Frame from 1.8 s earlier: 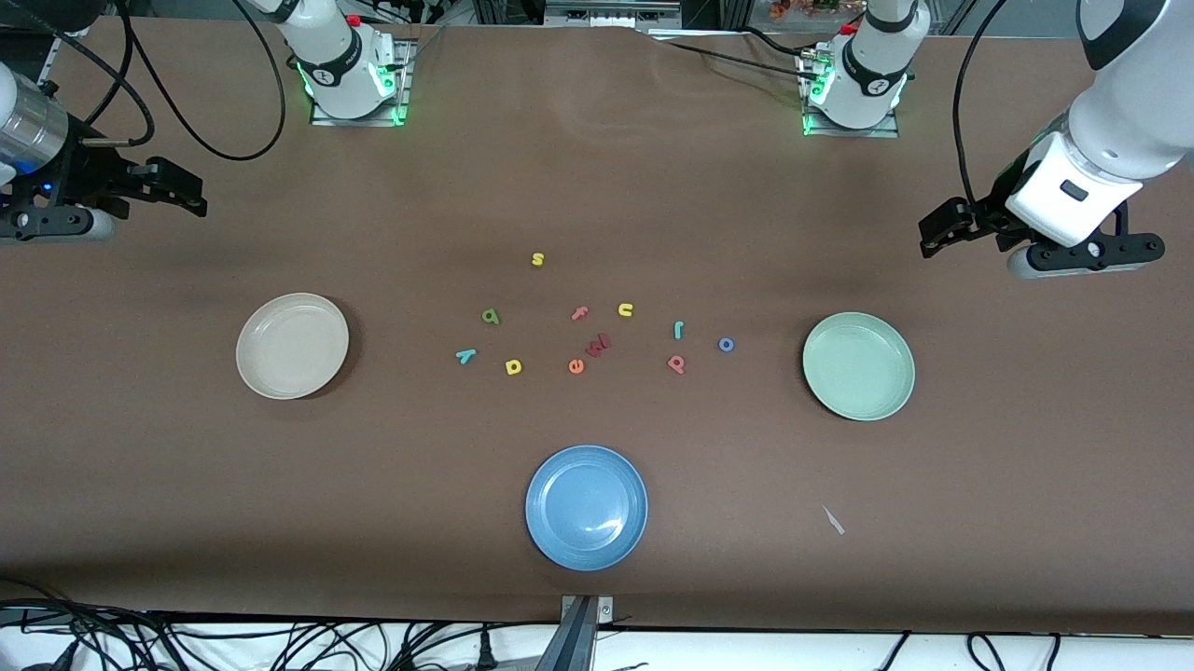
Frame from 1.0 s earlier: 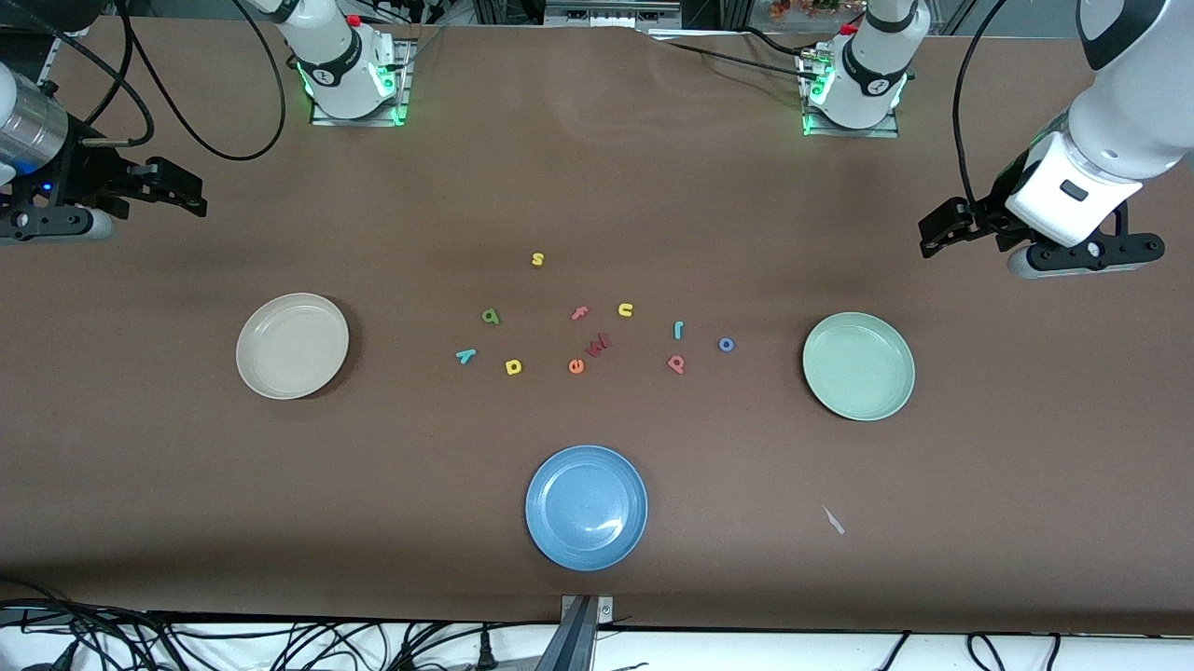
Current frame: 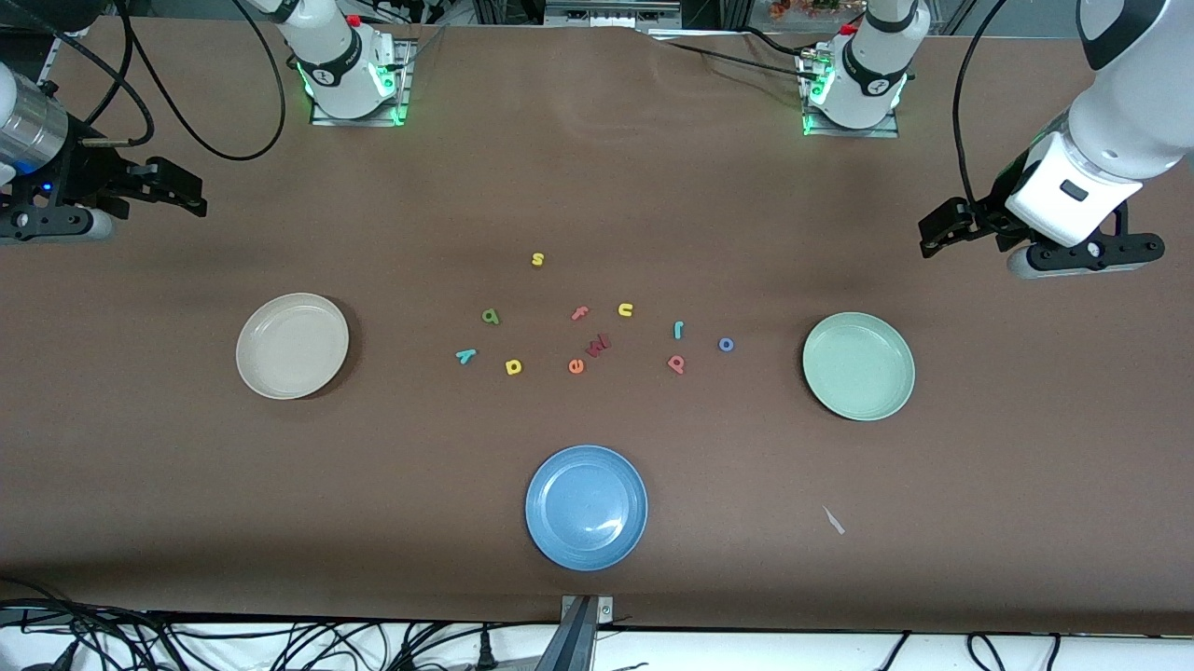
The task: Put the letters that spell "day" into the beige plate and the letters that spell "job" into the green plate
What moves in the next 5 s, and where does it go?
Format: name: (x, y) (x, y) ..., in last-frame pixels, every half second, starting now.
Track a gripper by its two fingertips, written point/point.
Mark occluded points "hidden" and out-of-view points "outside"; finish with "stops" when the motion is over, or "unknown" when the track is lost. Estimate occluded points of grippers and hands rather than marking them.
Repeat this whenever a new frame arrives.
robot's right gripper: (131, 213)/(202, 211) (131, 213)/(202, 211) (131, 213)/(202, 211) (132, 213)/(202, 211) (132, 213)/(202, 211) (132, 213)/(202, 211) (132, 213)/(202, 211) (132, 213)/(202, 211) (132, 213)/(202, 210) (133, 213)/(203, 211) (212, 238)/(277, 229)

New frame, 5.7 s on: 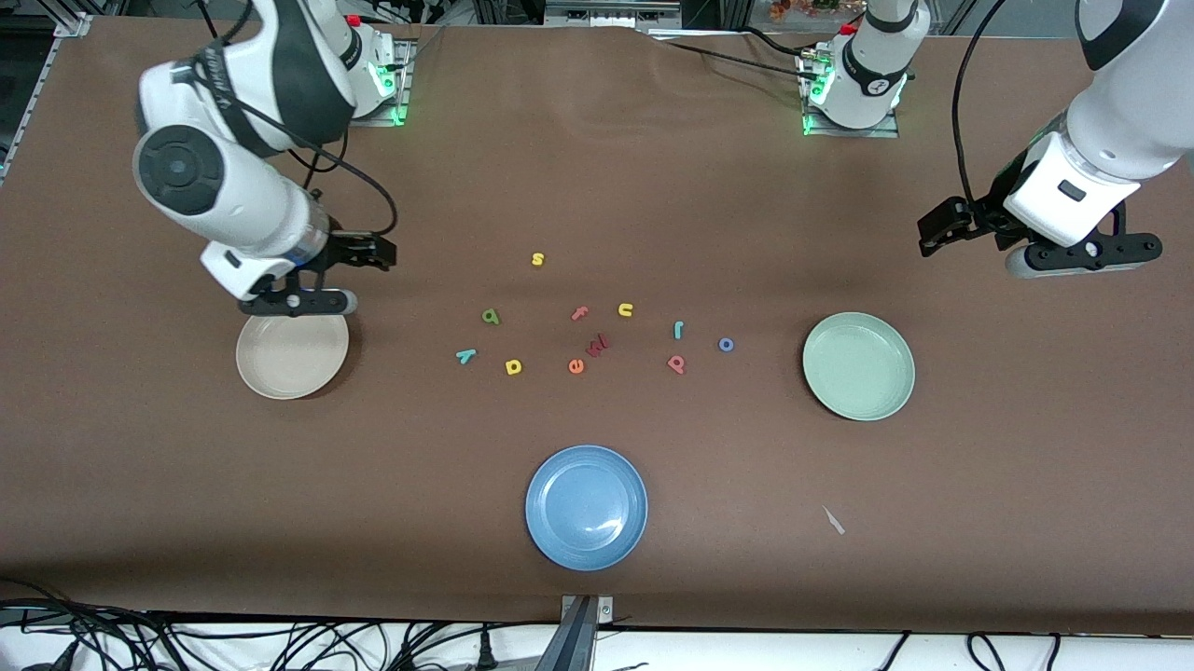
blue letter o: (726, 345) (726, 345) (726, 345) hidden hidden hidden hidden hidden hidden hidden (832, 354)
robot's left gripper: (924, 249)/(994, 243) (883, 248)/(952, 246) (810, 301)/(872, 303) (717, 352)/(770, 351) (708, 352)/(756, 339) (710, 350)/(745, 336) (718, 349)/(730, 344) (742, 350)/(754, 344) (836, 351)/(850, 347) (826, 352)/(849, 347) (769, 353)/(820, 346)
robot's right gripper: (320, 266)/(381, 265) (399, 283)/(453, 281) (447, 305)/(495, 301) (459, 314)/(506, 311) (466, 319)/(506, 317) (472, 322)/(504, 320) (475, 322)/(500, 321) (478, 322)/(495, 321) (479, 320)/(493, 319) (441, 330)/(456, 331) (328, 340)/(344, 339)

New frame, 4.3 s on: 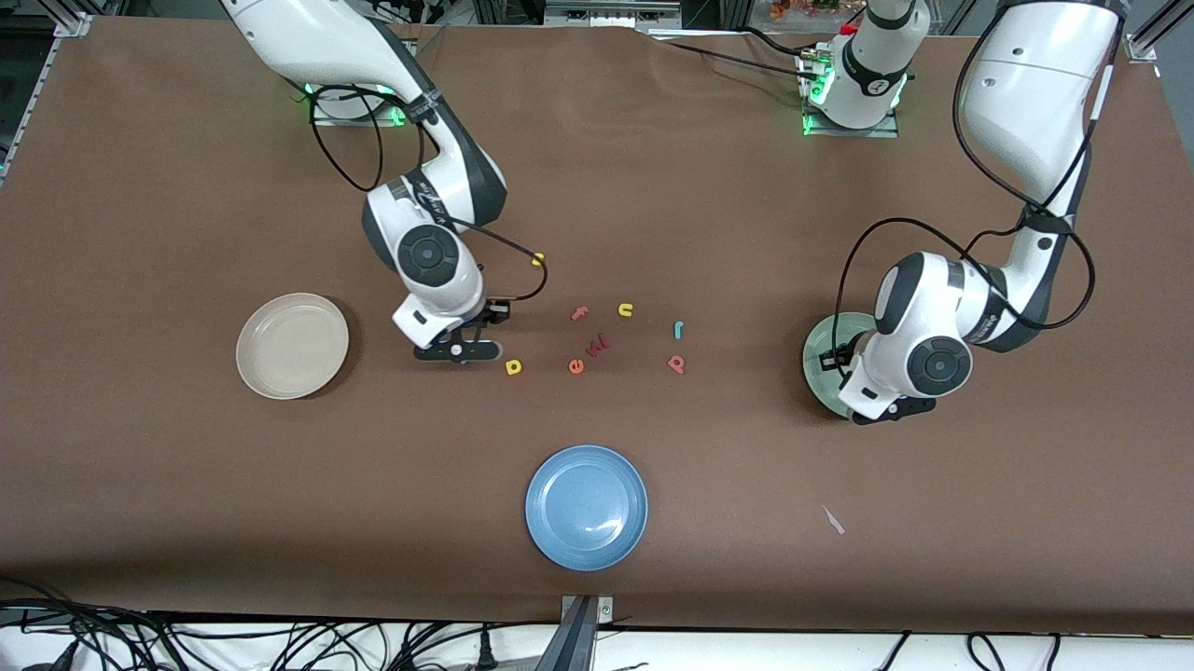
teal letter j: (677, 330) (677, 330) (677, 330) hidden hidden hidden hidden hidden hidden (840, 373) (840, 373)
robot's left gripper: (840, 351)/(853, 348) (801, 356)/(845, 349) (693, 331)/(744, 327) (648, 331)/(694, 333) (660, 333)/(686, 336) (676, 331)/(681, 332) (716, 338)/(721, 338) (834, 358)/(839, 359) (835, 351)/(862, 356) (753, 345)/(806, 353) (701, 374)/(752, 369)
robot's right gripper: (469, 323)/(484, 323) (375, 340)/(391, 339) (275, 345)/(292, 343) (280, 347)/(308, 342) (314, 336)/(364, 340) (404, 319)/(448, 337) (426, 323)/(468, 344) (423, 326)/(465, 349) (443, 322)/(473, 358) (450, 329)/(477, 366) (450, 334)/(476, 369)

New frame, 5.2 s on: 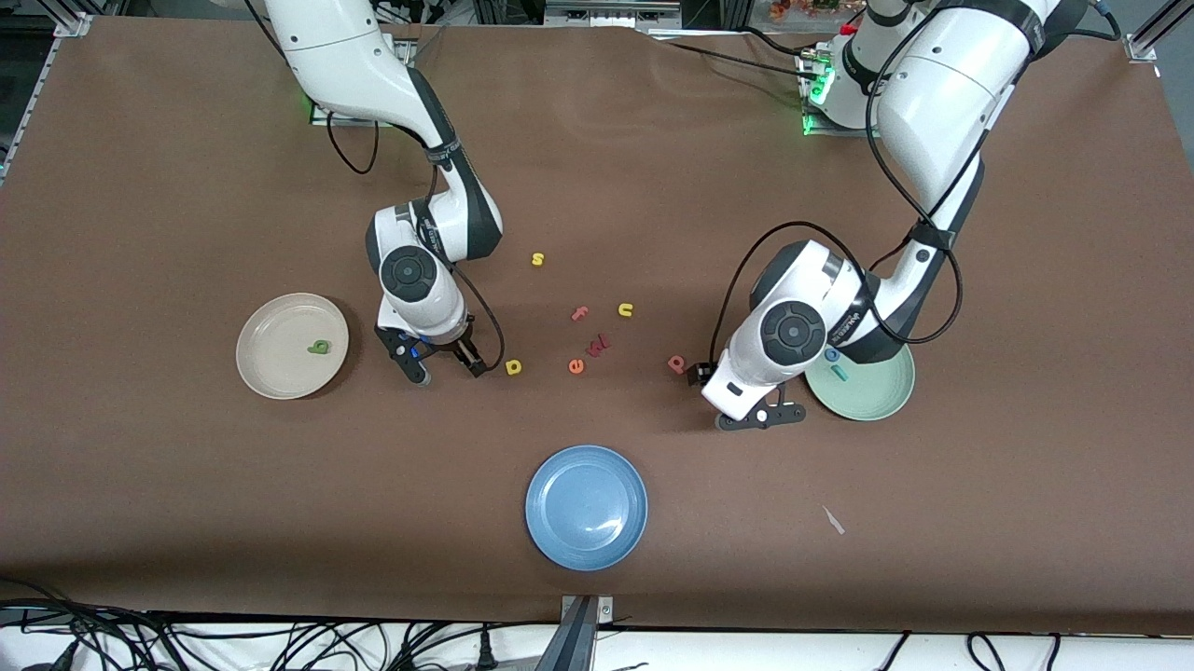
red letter b: (675, 363) (675, 363) hidden hidden hidden hidden hidden hidden hidden hidden (856, 375)
robot's left gripper: (703, 378)/(754, 372) (683, 383)/(732, 373) (662, 376)/(705, 358) (669, 372)/(694, 360) (668, 368)/(686, 359) (670, 366)/(682, 360) (705, 372)/(718, 366) (804, 367)/(819, 363) (858, 369)/(874, 368) (846, 371)/(896, 368) (893, 334)/(960, 333)
robot's right gripper: (451, 335)/(475, 368) (457, 346)/(473, 366) (463, 354)/(469, 362) (437, 350)/(446, 356) (361, 345)/(371, 347) (302, 338)/(312, 340) (290, 342)/(325, 346) (330, 350)/(382, 348) (400, 350)/(451, 340) (455, 357)/(503, 343) (476, 367)/(523, 352)

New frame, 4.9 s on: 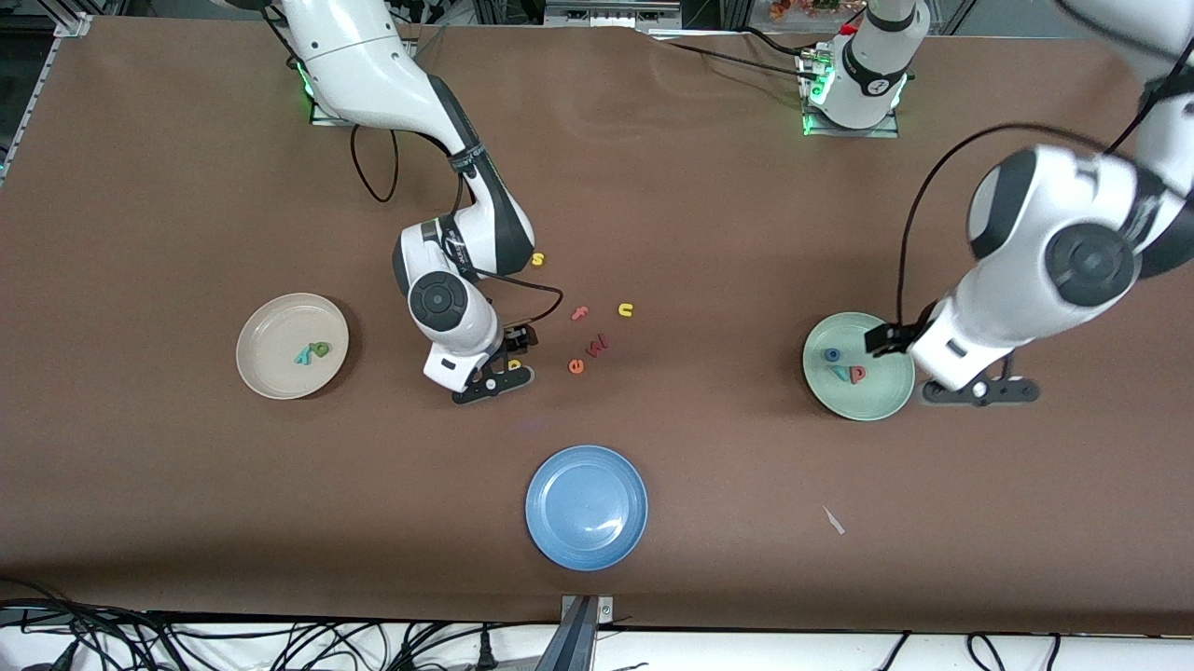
yellow letter a: (513, 367) (513, 367) hidden hidden hidden hidden hidden hidden (272, 345) hidden hidden
robot's left gripper: (878, 349)/(942, 347) (937, 282)/(1013, 285) (961, 268)/(1034, 274) (964, 258)/(1038, 265) stops
robot's right gripper: (475, 365)/(521, 350) (482, 373)/(525, 359) (497, 373)/(527, 363) (504, 373)/(519, 368) (501, 371)/(516, 367) (420, 360)/(436, 359) (322, 337)/(338, 337) (250, 335)/(278, 335) (250, 332)/(302, 327) (276, 320)/(329, 312) (283, 304)/(342, 291)

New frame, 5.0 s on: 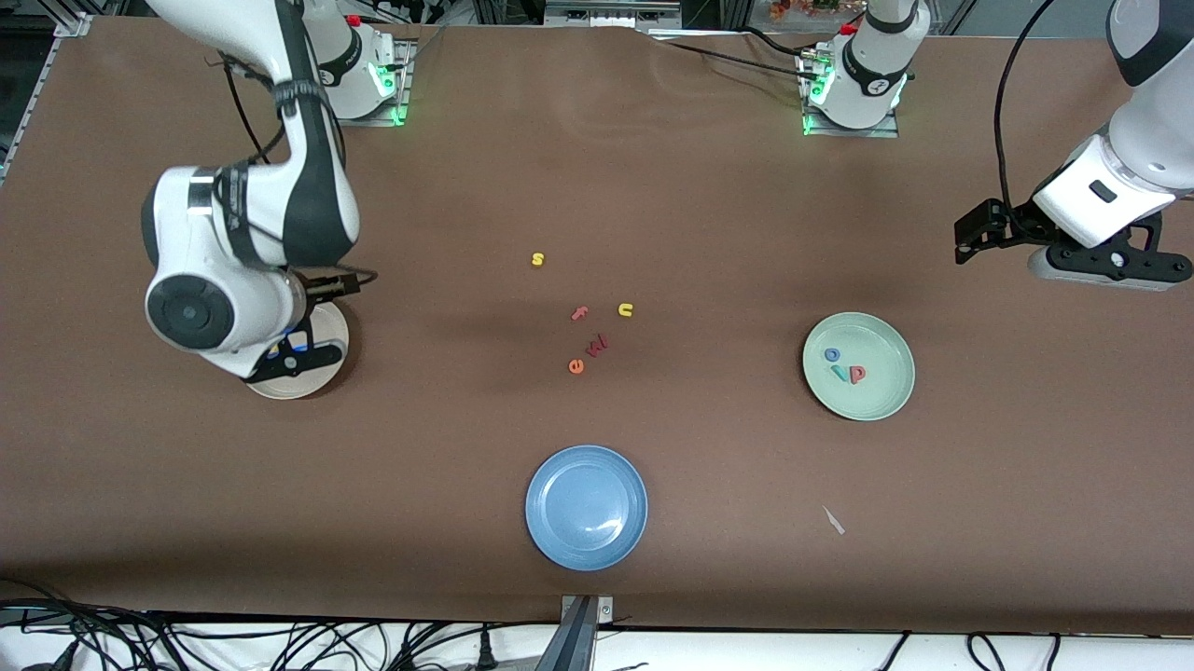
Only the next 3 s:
robot's right gripper: (282, 299)/(342, 286) (259, 267)/(324, 250) (117, 231)/(191, 224) (113, 230)/(185, 225) (113, 233)/(184, 231) (106, 248)/(180, 245) (109, 252)/(184, 249)

